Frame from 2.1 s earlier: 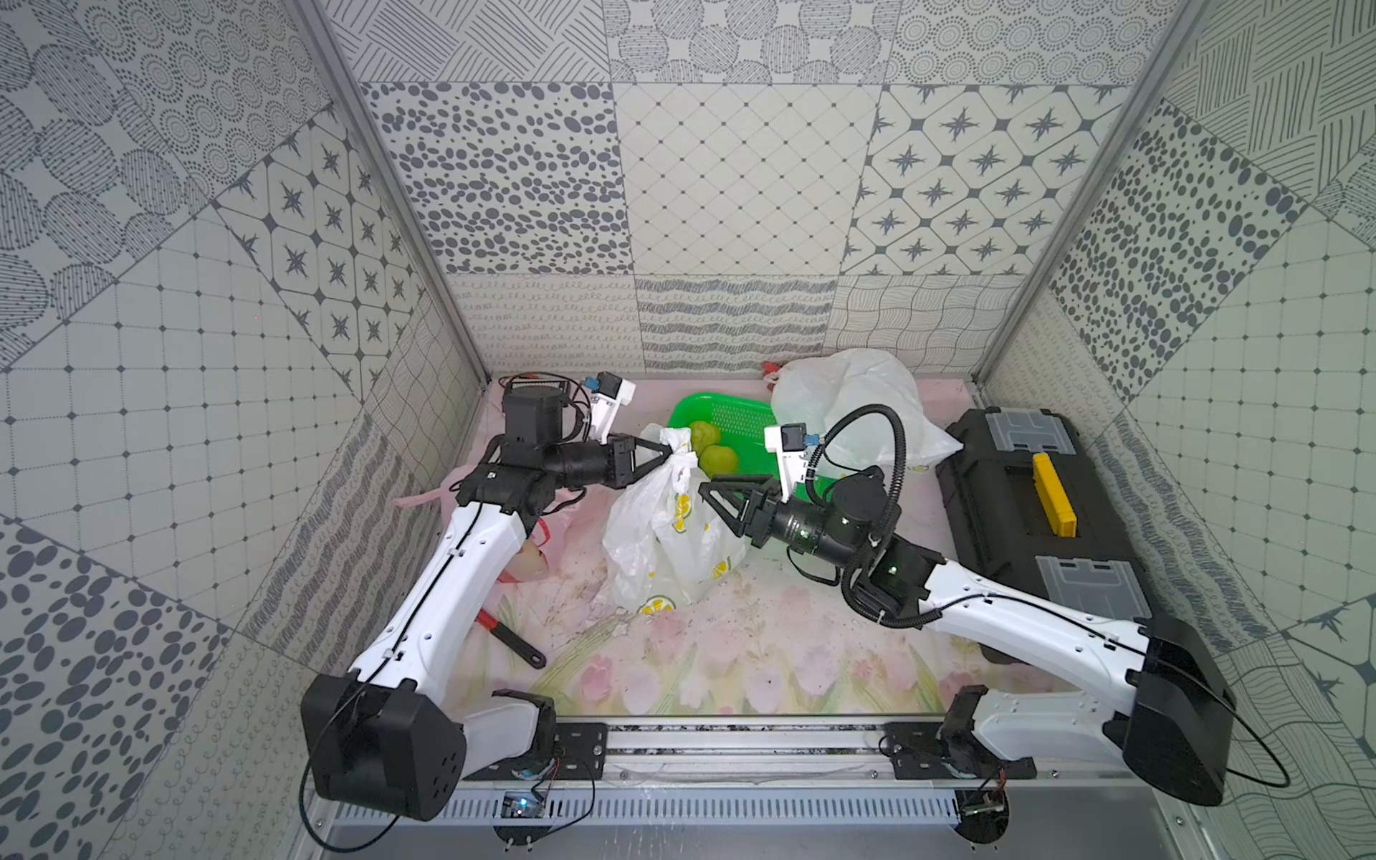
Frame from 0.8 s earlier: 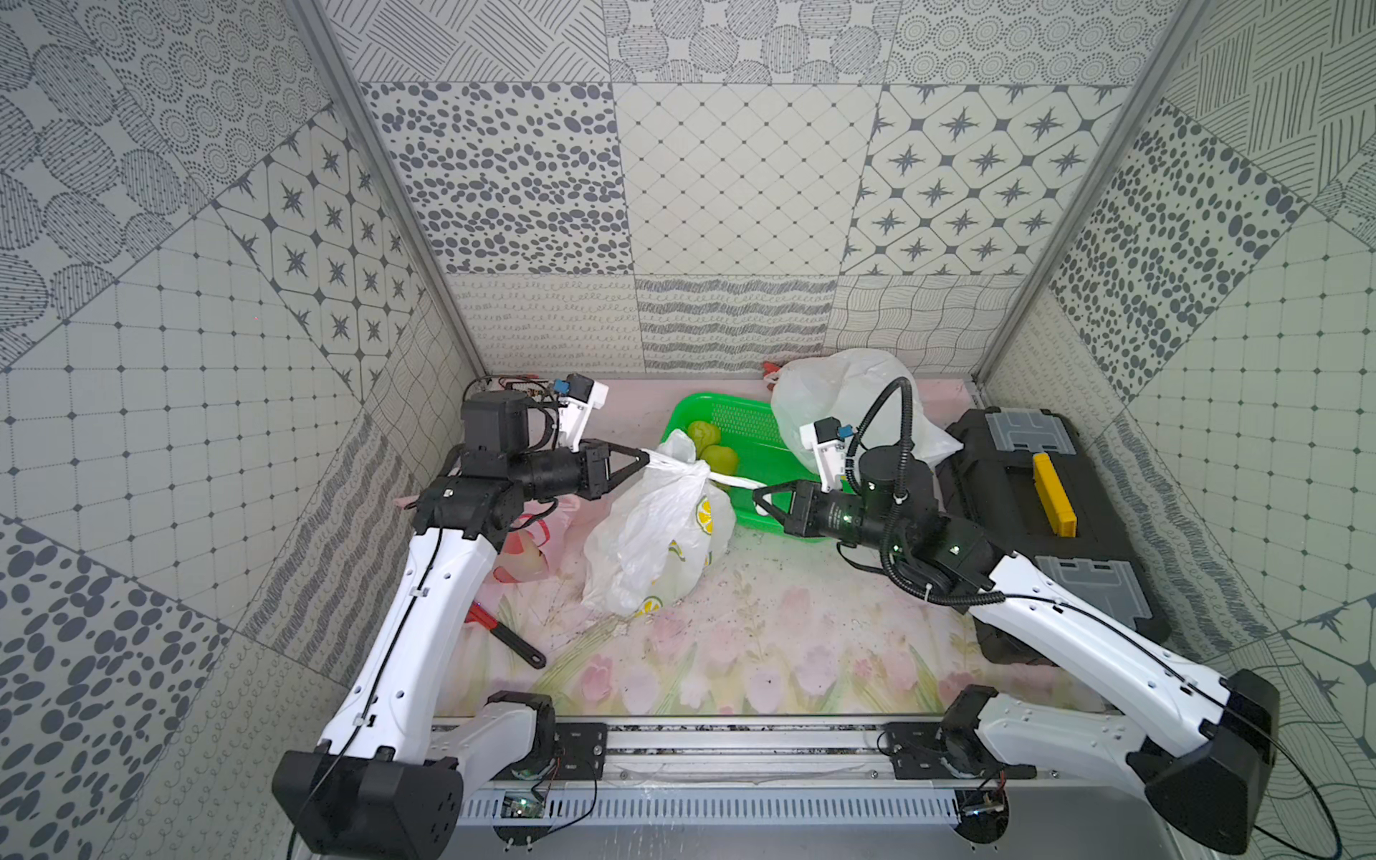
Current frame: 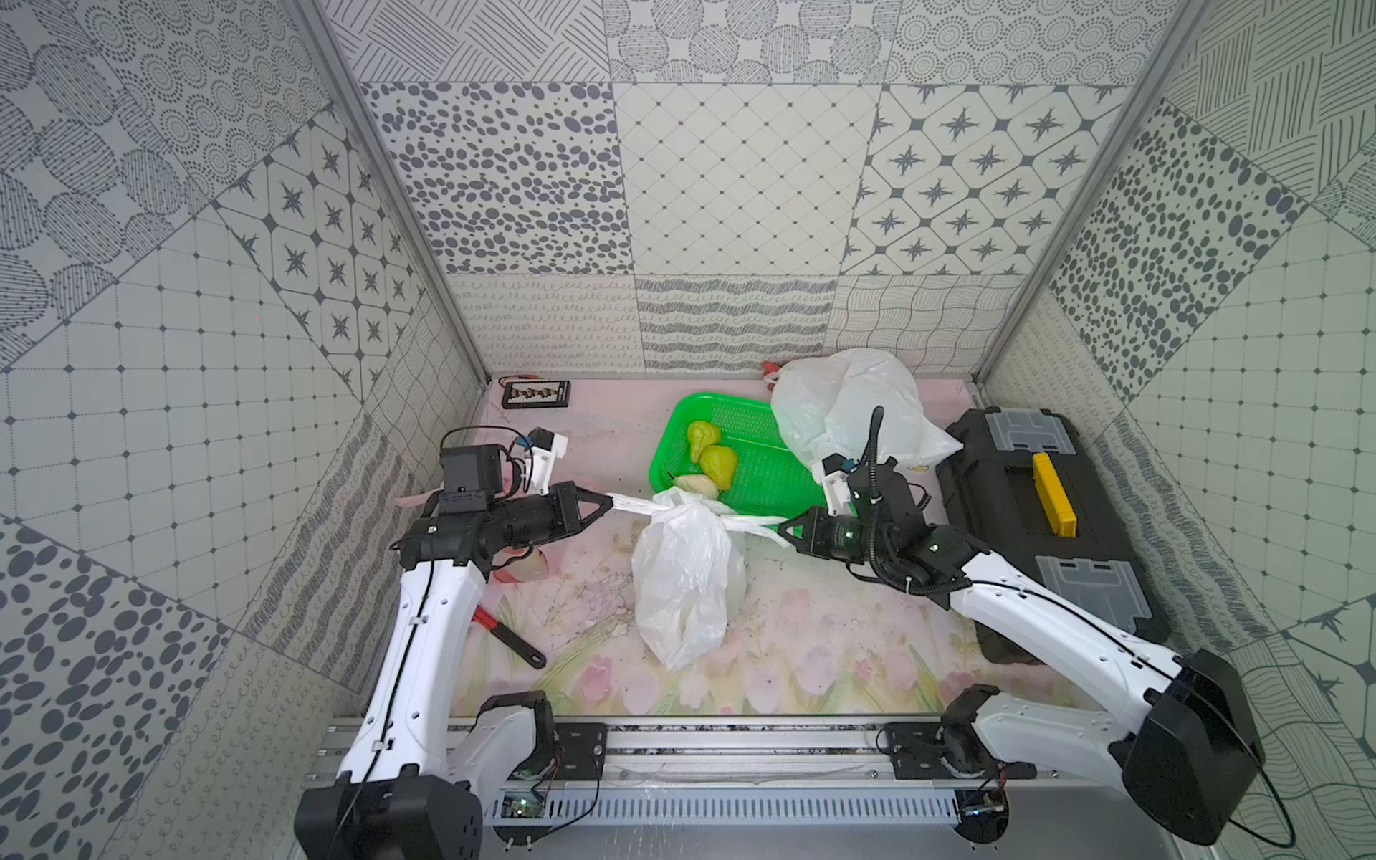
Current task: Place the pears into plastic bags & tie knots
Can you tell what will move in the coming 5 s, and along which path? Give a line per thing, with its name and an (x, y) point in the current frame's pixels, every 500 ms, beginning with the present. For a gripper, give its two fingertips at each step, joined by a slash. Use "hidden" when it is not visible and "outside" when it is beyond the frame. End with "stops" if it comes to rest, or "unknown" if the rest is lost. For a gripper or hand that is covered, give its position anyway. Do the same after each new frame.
knotted white plastic bag: (688, 572) (688, 574) (688, 574) (694, 578) (688, 584) (687, 602) (667, 555) (631, 458) (606, 422) (587, 426) (550, 430)
lemon-print white plastic bag: (856, 411) (856, 411) (856, 411) (856, 411) (856, 411) (856, 411) (853, 411) (847, 412) (839, 407) (830, 398) (735, 404)
robot's left gripper: (609, 503)/(611, 502) (619, 518)/(637, 506) (652, 498)/(657, 495) (621, 509)/(621, 508) (625, 477)/(662, 479) (670, 531)/(711, 559) (682, 541)/(682, 541) (624, 397)/(624, 398) (595, 369)/(597, 369) (551, 357)/(603, 359) (531, 373)/(581, 359)
robot's right gripper: (780, 529)/(780, 529) (777, 531)/(777, 531) (775, 529)/(775, 529) (794, 524)/(794, 524) (782, 503)/(800, 508) (799, 488)/(820, 495) (816, 461)/(838, 470) (857, 408)/(887, 422) (859, 424)/(900, 433) (863, 406)/(863, 406) (748, 408)/(749, 409)

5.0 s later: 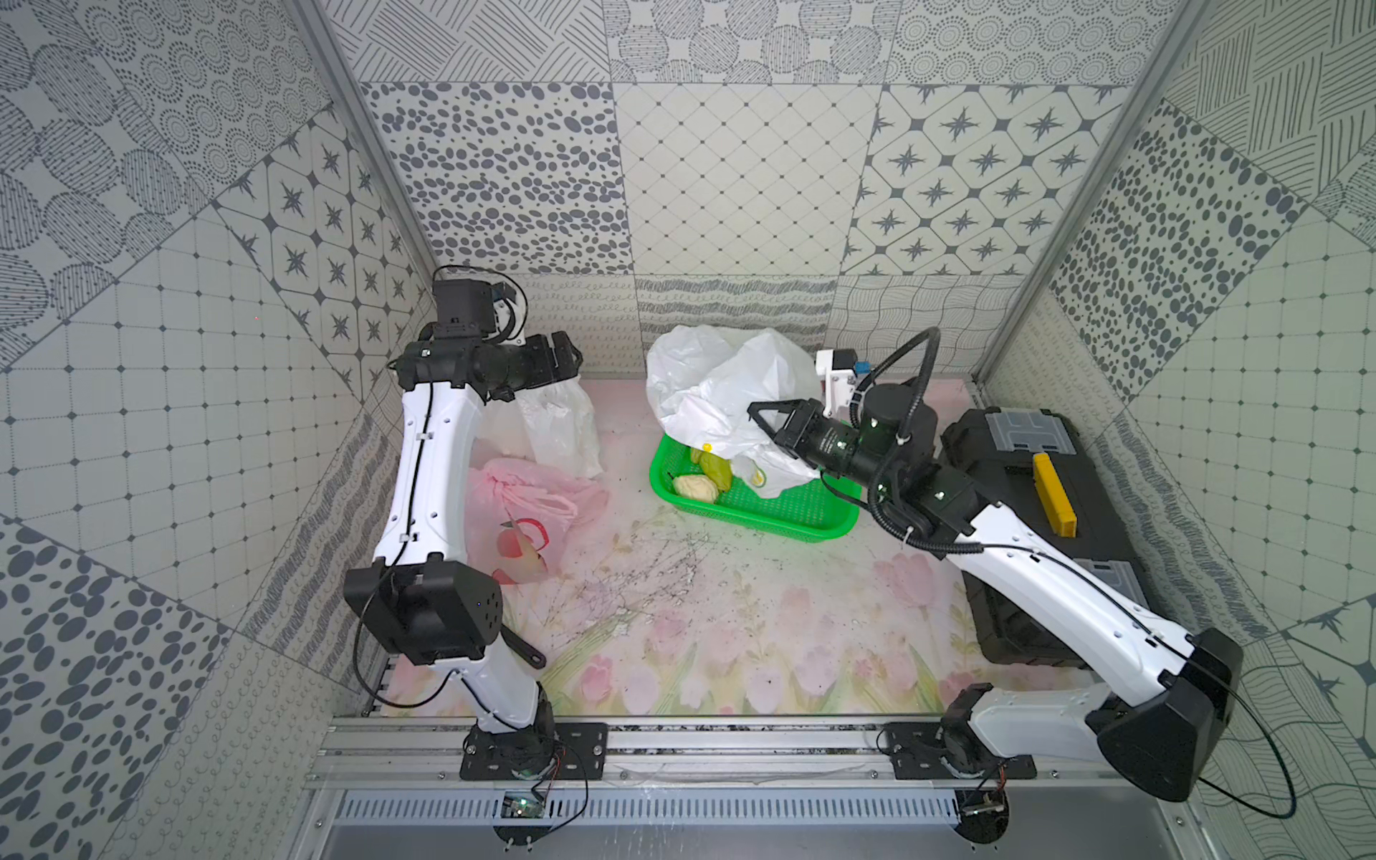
knotted white plastic bag: (550, 430) (572, 443) (613, 475) (626, 492) stops
lemon-print white plastic bag: (735, 404) (763, 486) (796, 475) (806, 473) (800, 485) (798, 486) (804, 485) (806, 483) (763, 472) (743, 517) (749, 560)
robot's left gripper: (531, 373)/(581, 359) (535, 387)/(564, 371) (614, 430)/(650, 424) (569, 422)/(623, 424) (602, 421)/(651, 427) (626, 447)/(669, 448) (652, 458)/(694, 459) (646, 448)/(689, 449) (616, 431)/(663, 422) (626, 419)/(666, 403) (668, 448)/(707, 442)
robot's right gripper: (748, 408)/(749, 409) (814, 520)/(820, 538) (879, 468)/(924, 491) (879, 429)/(922, 451) (849, 479)/(857, 483) (837, 441)/(843, 443) (829, 413)/(868, 421) (831, 437)/(831, 437) (787, 431)/(787, 431) (776, 470)/(784, 460) (823, 477)/(859, 481)

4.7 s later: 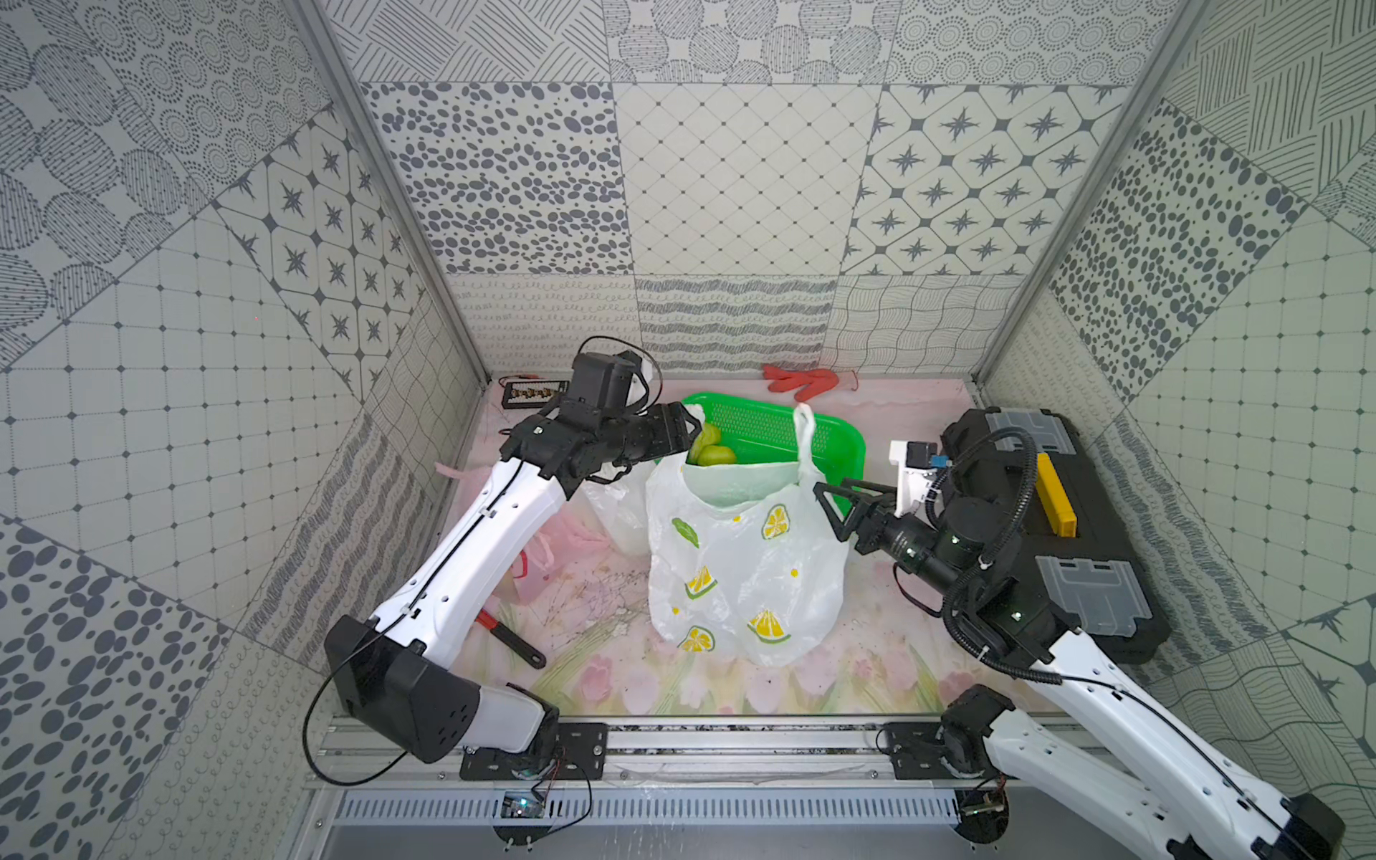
lemon-print white plastic bag: (746, 557) (752, 563) (733, 546) (710, 525) (659, 500) (638, 463) (646, 460) (665, 498) (685, 542) (694, 568) (678, 591)
large yellow-green pear: (718, 464) (718, 464) hidden hidden hidden hidden hidden hidden (795, 417) (724, 453) hidden
robot's left gripper: (661, 437)/(698, 427) (675, 451)/(721, 454) (675, 456)/(701, 462) (669, 436)/(669, 436) (560, 392)/(560, 392) (515, 356)/(515, 356) (551, 345)/(552, 346) (602, 379)/(602, 379) (647, 444)/(647, 444) (671, 446)/(671, 447) (675, 466)/(675, 466)
robot's right gripper: (817, 485)/(841, 482) (813, 496)/(848, 502) (835, 488)/(870, 500) (867, 455)/(900, 470) (771, 441)/(807, 447) (724, 445)/(758, 452) (699, 446)/(734, 451) (721, 455)/(742, 457) (779, 418)/(801, 425) (709, 431)/(727, 433) (702, 532)/(723, 531)

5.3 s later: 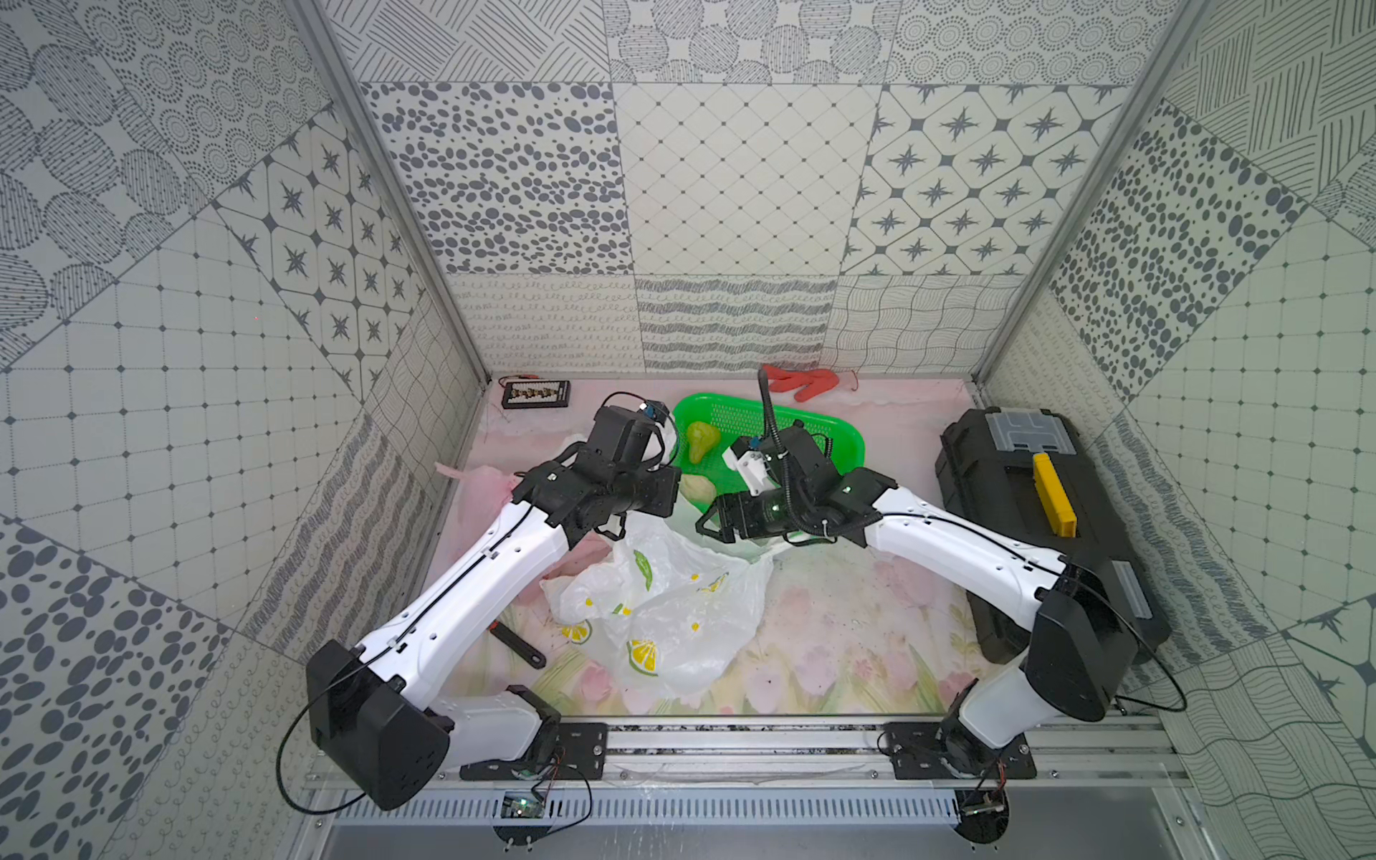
lemon-print white plastic bag: (669, 606) (669, 608) (667, 608) (662, 611) (660, 611) (660, 610) (659, 605) (642, 597) (651, 605) stops
small yellow-green pear: (703, 439) (699, 439) (701, 443) (705, 443) (707, 452) (710, 456) (721, 482) (686, 542) hidden hidden hidden
robot's left gripper: (671, 482)/(671, 482) (652, 513)/(653, 513) (656, 511)/(656, 511) (657, 502)/(657, 502) (657, 501)/(657, 501) (653, 503)/(654, 503) (665, 477)/(665, 477) (674, 476)/(674, 477) (662, 500)/(662, 500) (650, 520)/(650, 520) (654, 516)/(654, 516)
robot's right gripper: (699, 525)/(732, 522) (708, 435)/(742, 442) (690, 425)/(716, 429) (723, 443)/(737, 444) (695, 438)/(729, 441) (706, 455)/(725, 456) (712, 494)/(733, 488) (663, 556)/(688, 546) (722, 465)/(752, 467) (689, 497)/(725, 492) (695, 490)/(716, 487)

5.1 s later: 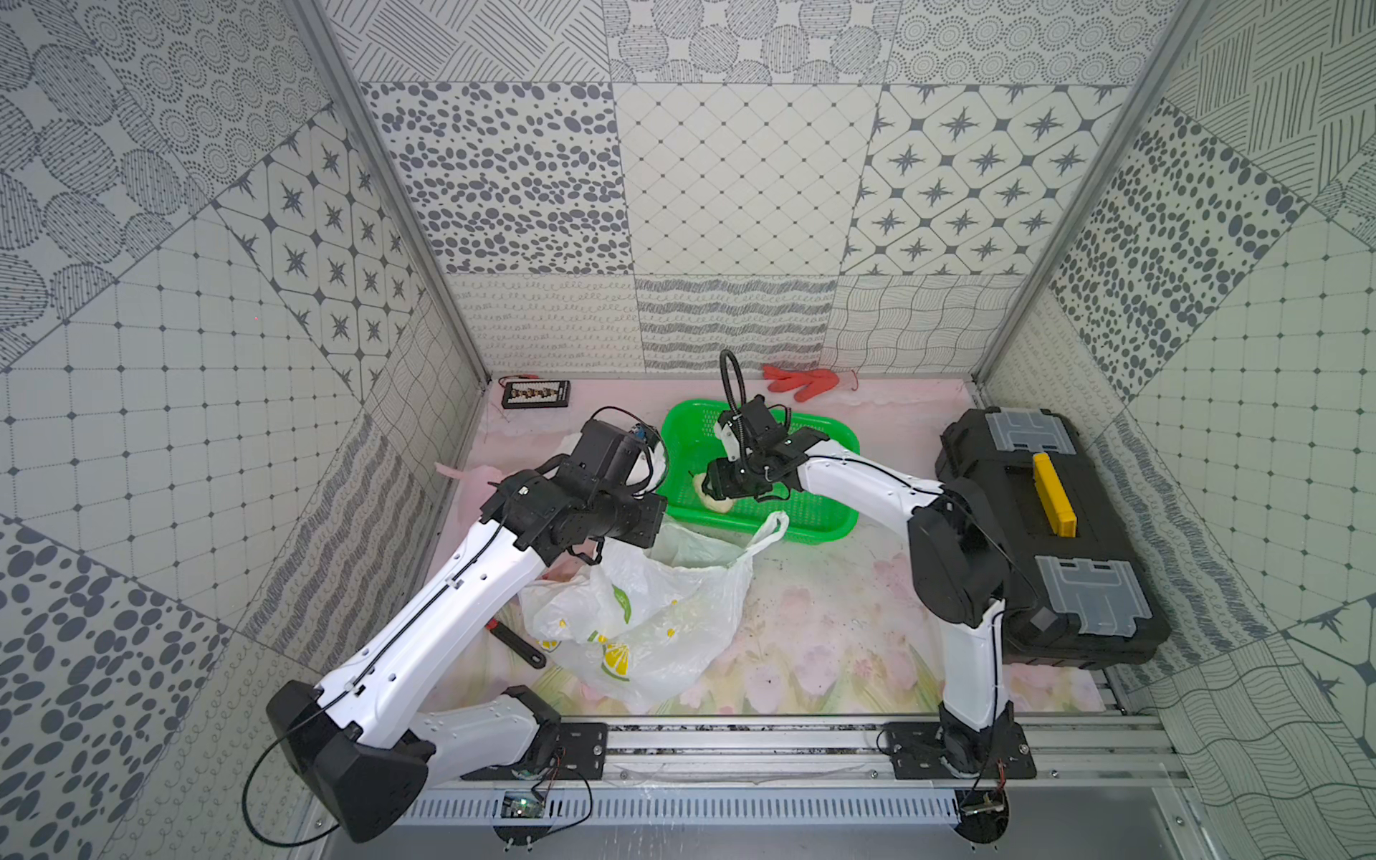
lemon-print white plastic bag: (647, 608) (641, 604) (638, 597) (647, 590) (650, 592) (654, 591) (680, 572) (732, 552) (754, 567) stops
pale beige pear: (712, 492) (705, 511) (673, 548) hidden hidden hidden hidden hidden hidden hidden hidden
robot's left gripper: (654, 515)/(654, 515) (667, 485)/(667, 486) (676, 481)/(677, 482) (679, 479)/(679, 479) (670, 483)/(671, 483) (673, 482)/(673, 483) (664, 477)/(664, 477) (655, 478)/(656, 479) (694, 479)/(695, 479) (679, 468)/(679, 468) (679, 462)/(679, 462)
robot's right gripper: (703, 488)/(725, 486) (713, 522)/(732, 516) (653, 531)/(675, 526) (648, 511)/(679, 515) (716, 493)/(753, 498) (787, 512)/(811, 520) (790, 495)/(791, 495) (812, 416)/(813, 416) (831, 440)/(832, 440) (851, 454)/(914, 444) (793, 494)/(836, 476)

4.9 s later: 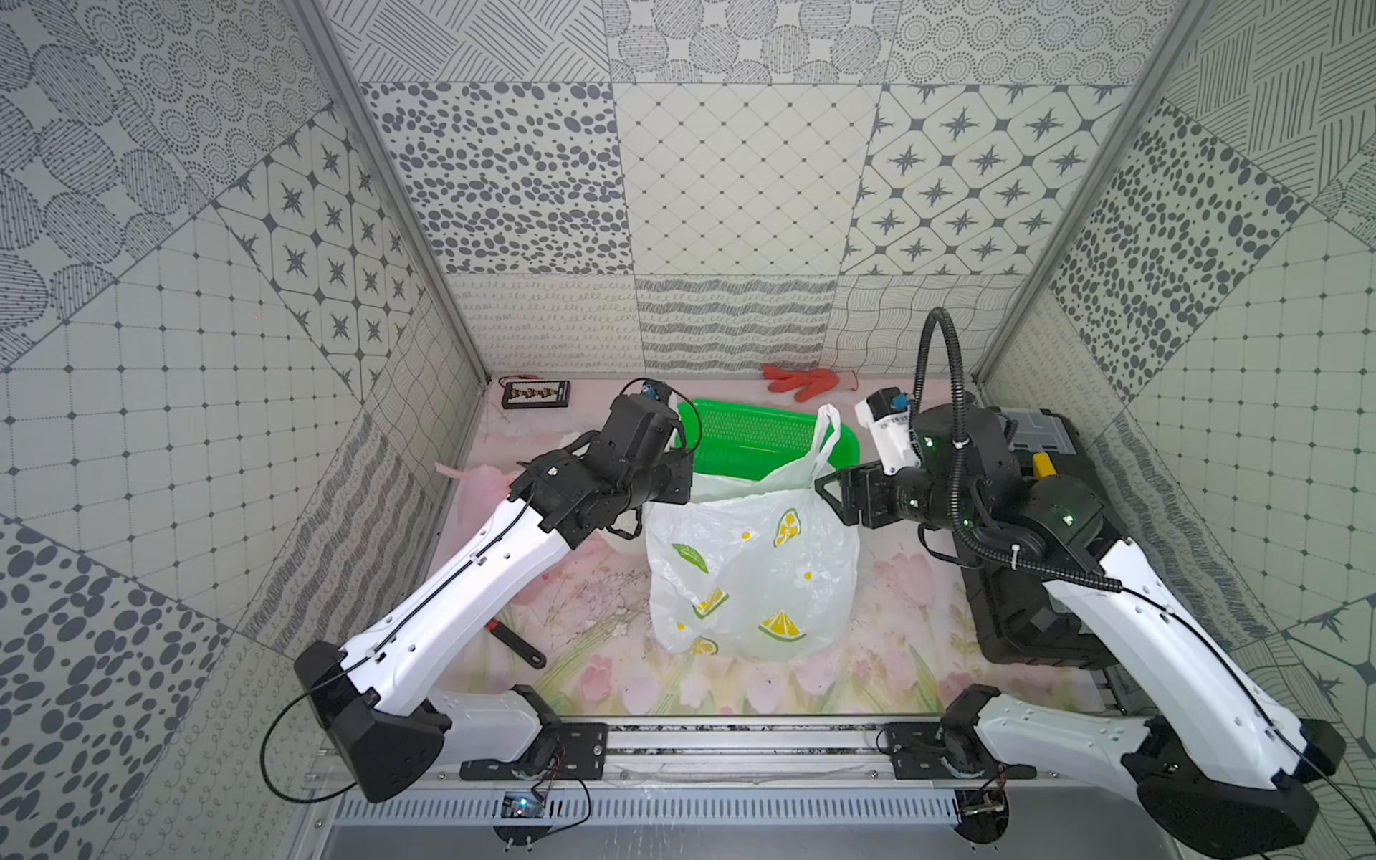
lemon-print white plastic bag: (750, 563) (749, 562) (735, 555) (722, 555) (725, 553) (722, 553) (720, 553) (725, 553) (722, 553) stops
robot's left gripper: (678, 464)/(678, 464) (681, 455)/(681, 455) (679, 459)/(680, 459) (673, 466)/(684, 467) (635, 462)/(674, 472) (685, 466)/(708, 476) (703, 472)/(705, 474) stops
robot's right gripper: (815, 486)/(854, 476) (699, 497)/(747, 461) (660, 487)/(704, 457) (666, 499)/(678, 489) (674, 508)/(680, 500) (670, 521)/(674, 513) (672, 519)/(676, 508) (762, 492)/(781, 466) (780, 486)/(814, 469) (743, 473)/(763, 456) (735, 494)/(736, 493)

